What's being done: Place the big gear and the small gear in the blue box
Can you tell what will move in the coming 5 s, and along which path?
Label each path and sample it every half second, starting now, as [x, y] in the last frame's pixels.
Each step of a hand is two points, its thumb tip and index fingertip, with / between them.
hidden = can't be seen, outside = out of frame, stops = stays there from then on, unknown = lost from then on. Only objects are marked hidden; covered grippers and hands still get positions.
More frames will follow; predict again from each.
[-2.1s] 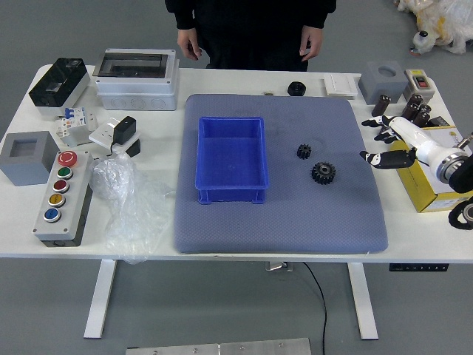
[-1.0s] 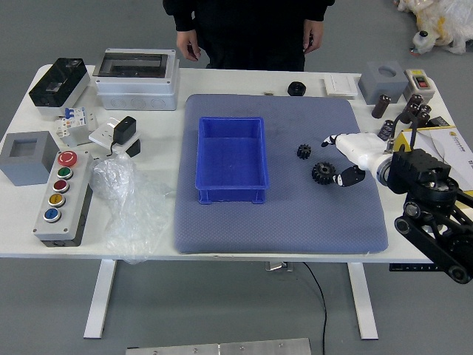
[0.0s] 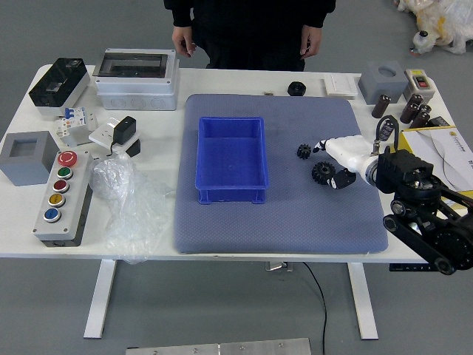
big black gear: [323, 173] [323, 173] [323, 173] [324, 173] [324, 169] [326, 152] [315, 132] [272, 122] [234, 136] [225, 155] [202, 179]
white and black robot hand: [329, 182]/[313, 151] [328, 186]/[314, 157] [325, 189]/[314, 162] [325, 187]/[316, 163] [326, 183]/[317, 159] [328, 167]/[318, 142] [317, 147]/[306, 121] [275, 138]/[262, 111] [238, 152]/[224, 125] [232, 166]/[220, 138] [228, 166]/[221, 128]
human hand on the left: [193, 53]/[189, 58] [195, 51]/[191, 55] [195, 52]/[192, 56] [195, 52]/[192, 56] [197, 52]/[194, 55] [194, 50]/[192, 54] [193, 50]/[190, 53] [192, 49]/[189, 53] [197, 46]/[193, 50] [223, 46]/[219, 50] [257, 46]/[254, 50]
human hand on the right: [301, 54]/[302, 59] [301, 54]/[301, 59] [301, 55]/[301, 60] [300, 55]/[300, 60] [302, 54]/[302, 59] [299, 55]/[299, 60] [298, 55]/[298, 60] [297, 54]/[297, 59] [304, 56]/[304, 61] [330, 64]/[331, 69] [361, 70]/[365, 74]

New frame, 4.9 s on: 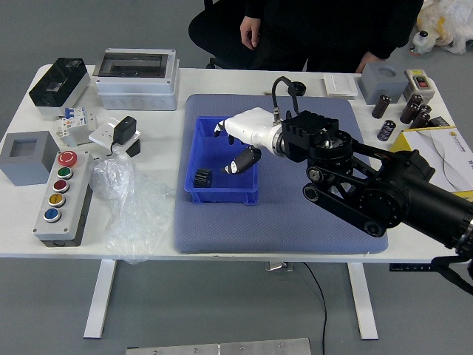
white and black robot hand: [224, 171]/[216, 135] [246, 146]/[239, 101] [290, 151]/[290, 121] [310, 154]/[303, 136] [310, 154]/[300, 138] [310, 156]/[298, 137] [310, 154]/[297, 131] [308, 156]/[297, 132] [307, 158]/[297, 134] [308, 159]/[298, 138] [307, 160]/[299, 142]
human hand on the left: [256, 45]/[252, 50] [263, 47]/[260, 52] [265, 50]/[262, 55] [274, 45]/[271, 48] [272, 47]/[271, 49] [274, 48]/[271, 49] [273, 49]/[269, 49] [271, 48]/[267, 48] [266, 49]/[263, 49] [259, 47]/[259, 52] [261, 47]/[261, 51]
human hand on the right: [357, 71]/[361, 75] [375, 65]/[378, 72] stops

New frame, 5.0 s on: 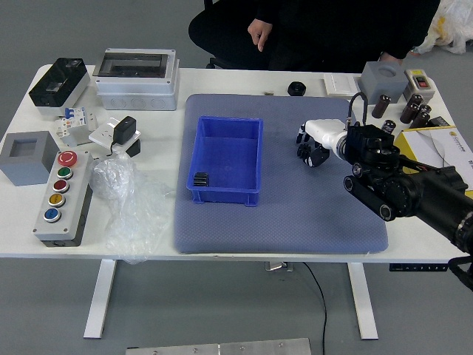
small black gear: [304, 152] [304, 152] [304, 152] [304, 152] [313, 143] [320, 121] [294, 104] [226, 121] [218, 157] [220, 189] [220, 189]
white and black robot hand: [307, 160]/[299, 142] [305, 161]/[297, 145] [305, 160]/[299, 145] [305, 160]/[299, 146] [312, 152]/[308, 137] [321, 131]/[315, 115] [296, 115]/[289, 98] [229, 133]/[218, 114] [219, 154]/[212, 135] [225, 152]/[223, 124] [253, 130]/[252, 92]
human hand on the left: [261, 47]/[261, 51] [265, 43]/[265, 47] [257, 26]/[256, 30] outside outside outside outside outside outside outside outside
human hand on the right: [377, 64]/[381, 72] [375, 64]/[378, 71] [347, 72]/[354, 75] [309, 67]/[313, 72] [283, 61]/[287, 67] [294, 63]/[299, 68] [336, 65]/[341, 71] [389, 63]/[394, 71] [399, 65]/[403, 71] [396, 65]/[401, 72] [392, 64]/[398, 72]

